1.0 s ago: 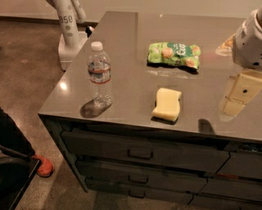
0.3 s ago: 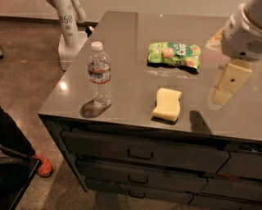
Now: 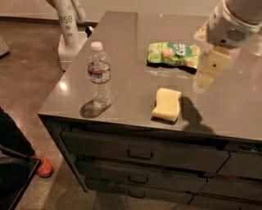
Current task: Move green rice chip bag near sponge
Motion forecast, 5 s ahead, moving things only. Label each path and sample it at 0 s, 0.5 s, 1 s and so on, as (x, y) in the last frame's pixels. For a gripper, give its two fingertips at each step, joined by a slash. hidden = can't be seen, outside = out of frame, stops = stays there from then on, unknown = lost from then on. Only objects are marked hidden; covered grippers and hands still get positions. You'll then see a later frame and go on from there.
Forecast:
green rice chip bag: (174, 56) (174, 56) (174, 56) (174, 56) (174, 56) (174, 55) (174, 55) (174, 56) (176, 61) (180, 66) (181, 70)
robot gripper with yellow fingers: (198, 91)/(195, 37) (186, 80)/(189, 32) (180, 71)/(190, 32) (179, 69)/(189, 35) (179, 66)/(187, 38) (179, 64)/(185, 43) (179, 62)/(183, 48) (181, 62)/(184, 51) (186, 61)/(189, 52) (191, 65)/(194, 56) (192, 68)/(195, 60)

